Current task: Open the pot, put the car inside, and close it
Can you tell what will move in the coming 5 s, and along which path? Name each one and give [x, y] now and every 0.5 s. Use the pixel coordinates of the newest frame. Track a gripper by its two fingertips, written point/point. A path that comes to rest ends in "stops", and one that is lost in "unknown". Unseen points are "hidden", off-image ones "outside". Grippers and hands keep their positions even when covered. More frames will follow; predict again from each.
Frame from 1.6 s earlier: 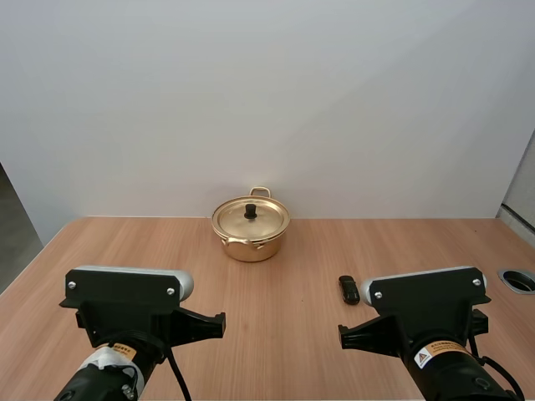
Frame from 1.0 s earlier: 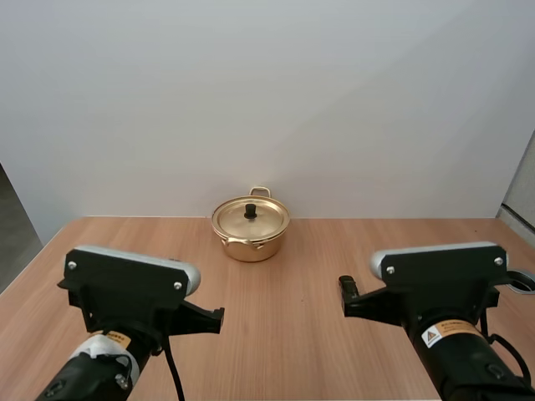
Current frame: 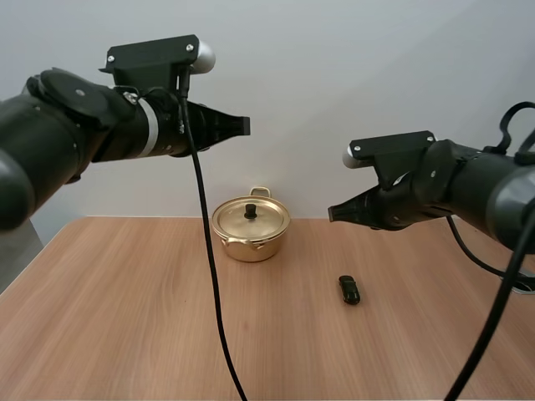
gold lid with black knob: [251, 218] [251, 218] [251, 218] [251, 218] [251, 218] [251, 218] [250, 218] [238, 203] [210, 163] [178, 122] [164, 108]
black toy car: [349, 290] [349, 290] [349, 290] [349, 290] [349, 290] [349, 290] [349, 290] [346, 271] [323, 236] [269, 220] [244, 222]
robot's left gripper: [217, 129]/[217, 129] [241, 156]/[256, 164] [253, 199]/[273, 210] [253, 198]/[272, 209] [250, 199]/[269, 210] [249, 201]/[268, 212] [249, 203]/[267, 213] [253, 206]/[262, 211] [201, 134]/[213, 136] [157, 100]/[170, 98] [157, 95]/[170, 93]
robot's right gripper: [369, 215]/[369, 215] [345, 237]/[365, 234] [336, 254]/[365, 250] [335, 258]/[364, 254] [333, 274]/[362, 271] [332, 287]/[361, 285] [336, 296]/[359, 294] [339, 285]/[357, 283] [326, 221]/[342, 219] [258, 208]/[272, 204] [246, 230]/[258, 225]

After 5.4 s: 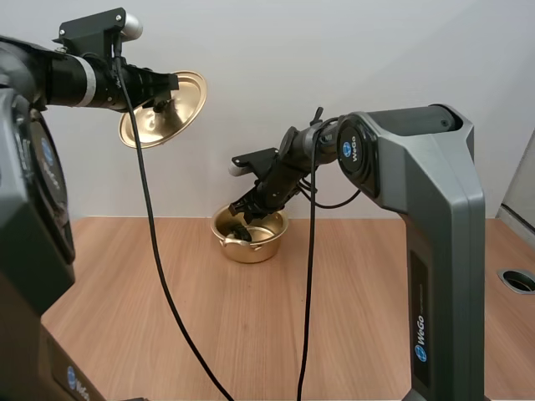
gold lid with black knob: [163, 109] [206, 127] [229, 185] [236, 196] [243, 207] [249, 216] stops
robot's left gripper: [157, 97]/[170, 96] [209, 114]/[221, 117] [234, 175]/[244, 179] [254, 198]/[263, 203] [253, 205]/[262, 210] [252, 204]/[266, 210] [248, 165]/[249, 166] [242, 142]/[242, 142] [180, 148]/[180, 148] [152, 224]/[153, 224] [156, 269]/[156, 269]
robot's right gripper: [250, 218]/[263, 214] [328, 173]/[328, 173] [361, 178]/[361, 178] [360, 184]/[360, 184] [359, 185]/[359, 185] [359, 186]/[359, 186] [356, 185]/[356, 185] [364, 161]/[364, 161] [384, 175]/[384, 175] [377, 243]/[377, 243] [385, 267]/[385, 267]

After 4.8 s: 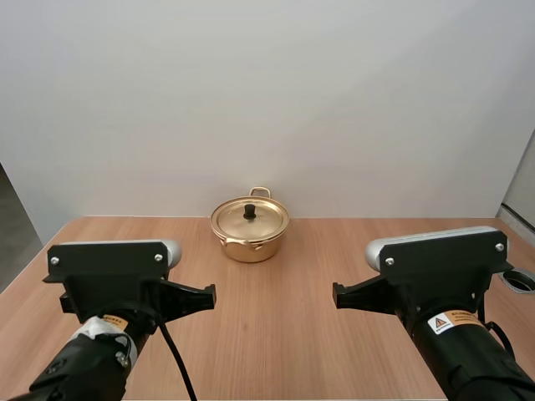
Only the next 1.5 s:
robot's left gripper: [165, 266]/[165, 266] [157, 274]/[158, 274] [160, 278]/[160, 278] [160, 278]/[160, 278]
robot's right gripper: [384, 251]/[384, 251] [374, 289]/[374, 289] [373, 296]/[373, 296] [372, 296]/[372, 296]

